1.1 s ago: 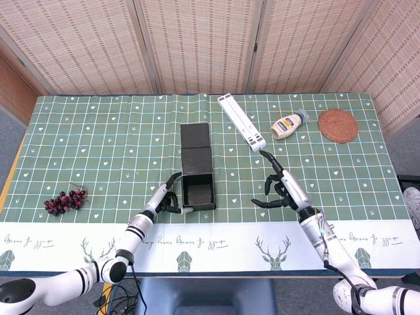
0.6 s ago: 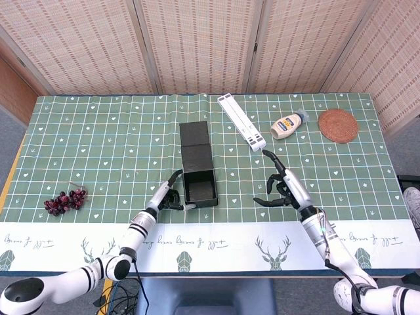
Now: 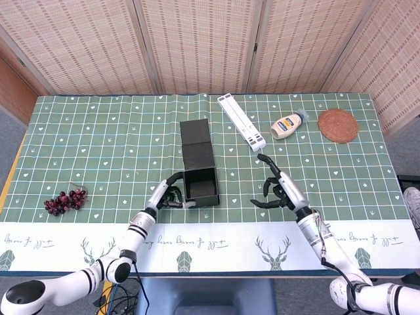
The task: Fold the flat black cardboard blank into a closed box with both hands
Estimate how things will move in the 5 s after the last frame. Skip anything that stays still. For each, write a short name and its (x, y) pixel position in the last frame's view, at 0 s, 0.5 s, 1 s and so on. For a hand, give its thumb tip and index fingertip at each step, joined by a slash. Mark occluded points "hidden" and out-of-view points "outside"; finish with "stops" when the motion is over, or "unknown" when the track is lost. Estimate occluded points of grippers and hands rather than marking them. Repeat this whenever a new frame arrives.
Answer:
black cardboard box: (199, 165) (198, 169) (203, 184) (206, 211) (202, 210) (201, 206) (198, 203) (198, 202) (197, 196) (196, 189) (198, 191)
left robot hand: (196, 203)/(183, 174) (189, 212)/(180, 177) (189, 231)/(184, 192) (194, 239)/(191, 199) (190, 229)/(190, 190) (189, 220)/(184, 182) (187, 215)/(180, 175) (181, 220)/(177, 178) (168, 227)/(168, 182) (162, 228)/(162, 182) (152, 221)/(150, 175)
right robot hand: (250, 200)/(258, 156) (241, 201)/(247, 162) (221, 197)/(226, 160) (209, 191)/(201, 152) (194, 198)/(189, 163) (197, 204)/(190, 172) (201, 205)/(186, 166) (202, 203)/(184, 172) (203, 204)/(185, 178) (204, 200)/(191, 183) (216, 197)/(204, 179)

